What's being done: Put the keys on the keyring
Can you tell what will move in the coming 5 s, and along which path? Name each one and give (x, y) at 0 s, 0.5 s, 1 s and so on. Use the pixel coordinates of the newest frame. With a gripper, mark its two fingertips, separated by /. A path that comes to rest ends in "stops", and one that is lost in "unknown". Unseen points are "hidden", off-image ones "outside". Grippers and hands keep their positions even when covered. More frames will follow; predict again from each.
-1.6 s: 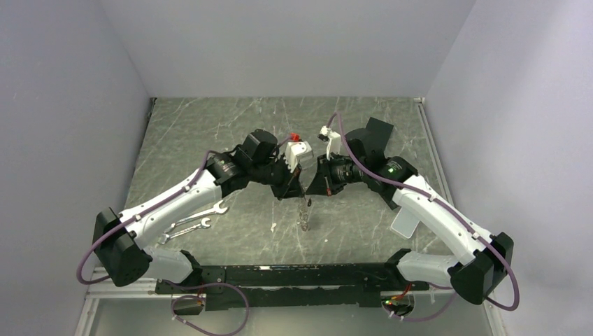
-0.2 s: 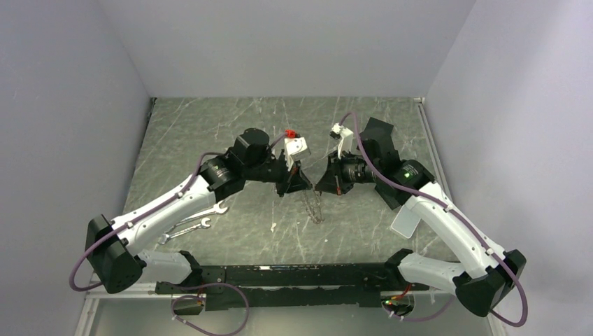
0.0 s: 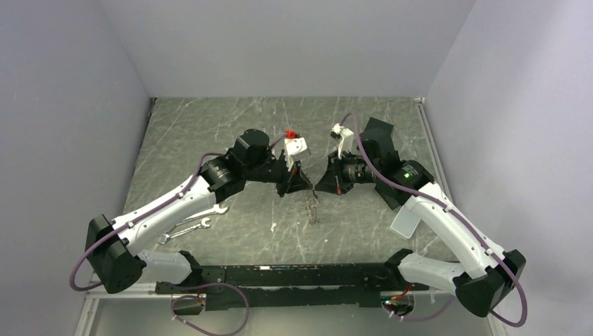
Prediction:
robot's left gripper: (312, 186)/(312, 186) (310, 181)/(310, 181) (310, 179)/(310, 179) (309, 179)/(309, 179) (310, 181)/(310, 181) (310, 185)/(310, 185) (310, 185)/(310, 185) (309, 186)/(309, 186) (308, 186)/(308, 186) (304, 177)/(307, 187) (290, 170)/(299, 195)
robot's right gripper: (316, 187)/(316, 187) (317, 184)/(317, 184) (317, 183)/(322, 180) (323, 183)/(329, 176) (314, 179)/(318, 171) (311, 183)/(313, 177) (310, 183)/(311, 180) stops

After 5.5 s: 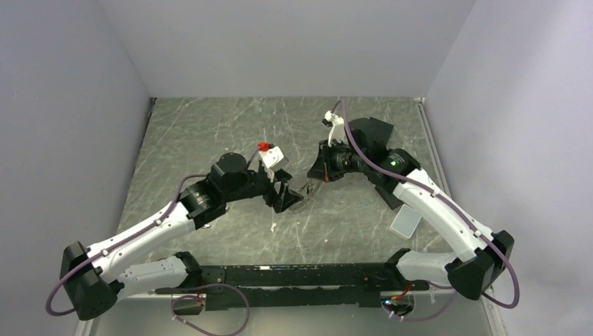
black-headed key: (308, 189) (307, 186) (311, 190) (310, 200) (311, 209) (312, 205) (311, 195) (310, 192) (313, 192) stops
robot's left gripper: (292, 177)/(303, 196) (294, 181)/(304, 196) (300, 191)/(300, 191) (297, 193)/(297, 193) (291, 192)/(297, 204) (287, 183)/(297, 200) (300, 217)/(306, 231) (303, 203)/(313, 221) (305, 188)/(314, 205) (316, 192)/(318, 197) (320, 194)/(320, 194)
robot's right gripper: (309, 174)/(309, 174) (309, 173)/(309, 173) (312, 179)/(312, 179) (312, 188)/(312, 188) (312, 199)/(312, 199) (313, 193)/(313, 193) (314, 185)/(314, 185) (313, 178)/(313, 178) (316, 185)/(316, 185) stops

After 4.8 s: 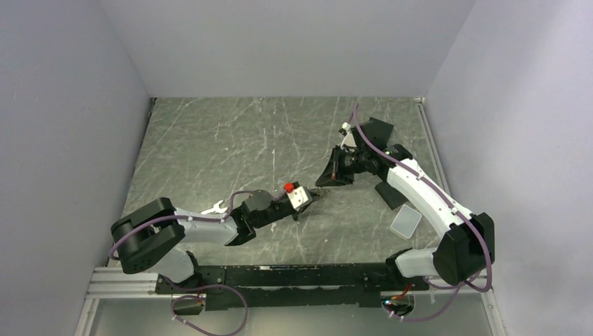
metal ring disc with keyrings: (313, 195) (320, 197) (320, 195) (315, 198) (316, 197) (313, 197) (302, 197) (298, 196) stops
black-headed key: (317, 194) (317, 193) hidden hidden (313, 195) (307, 196) (305, 195) (303, 193) (300, 189) stops
robot's left gripper: (319, 194)/(320, 195) (315, 194)/(315, 194) (313, 192)/(313, 192) (301, 187)/(309, 206) (297, 190)/(305, 211) (306, 186)/(313, 202) (309, 193)/(310, 194) (307, 193)/(307, 193) (302, 188)/(302, 188) (297, 179)/(297, 179) (297, 181)/(297, 181)
robot's right gripper: (317, 183)/(317, 184) (318, 184)/(318, 184) (318, 184)/(318, 184) (319, 185)/(319, 185) (318, 181)/(318, 181) (310, 187)/(310, 187) (308, 186)/(308, 186) (305, 187)/(309, 183) (307, 182)/(317, 173) (292, 182)/(301, 168) (291, 178)/(296, 170)

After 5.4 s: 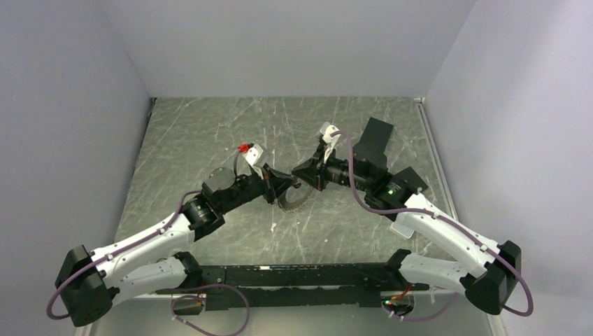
metal ring disc with keyrings: (295, 194) (290, 192) (286, 194) (284, 192) (282, 194) (291, 192) (297, 194) stops
robot's left gripper: (296, 178)/(296, 178) (294, 178)/(294, 178) (291, 183)/(291, 183) (291, 191)/(291, 191) (290, 190)/(290, 190) (293, 178)/(293, 178) (297, 180)/(297, 180) (299, 180)/(299, 180) (297, 178)/(297, 178) (297, 179)/(297, 179) (300, 186)/(300, 186)
robot's right gripper: (292, 171)/(292, 170) (290, 170)/(290, 170) (289, 178)/(289, 178) (290, 185)/(290, 185) (286, 182)/(293, 175) (296, 177)/(303, 169) (292, 172)/(296, 167) (294, 171)/(294, 171) (293, 171)/(293, 171) (295, 173)/(295, 173) (299, 181)/(299, 181)

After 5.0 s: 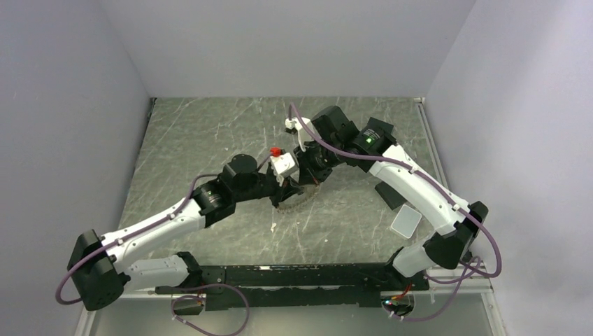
robot's right gripper: (300, 183)/(300, 183) (299, 186)/(307, 179) (304, 181)/(314, 170) (299, 174)/(308, 163) (303, 168)/(304, 168) (301, 169)/(301, 169) (301, 170)/(301, 170) (303, 174)/(303, 174) (301, 174)/(301, 174) (300, 177)/(300, 177) (298, 178)/(305, 174)

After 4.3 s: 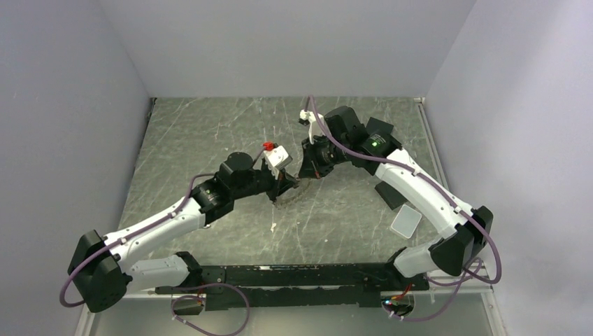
metal ring disc with keyrings: (291, 190) (293, 190) (296, 189) (304, 189) (308, 189) (308, 191) (308, 194) (307, 196) (304, 193) (300, 191) (298, 191)
black-headed key: (296, 184) (298, 182) (300, 180) (305, 180) (308, 180) (308, 181) (307, 185) (306, 188) (303, 189) (300, 190) (298, 189)
robot's left gripper: (296, 181)/(296, 181) (298, 183)/(298, 183) (297, 180)/(297, 180) (302, 174)/(302, 174) (305, 173)/(305, 173) (305, 173)/(305, 173) (304, 177)/(304, 177) (304, 181)/(304, 182) (295, 176)/(300, 185) (278, 176)/(286, 186) (283, 175)/(291, 186)
robot's right gripper: (300, 175)/(300, 175) (302, 179)/(302, 178) (303, 169)/(311, 162) (303, 164)/(309, 158) (298, 165)/(303, 160) (297, 167)/(298, 166) (294, 174)/(298, 169) stops

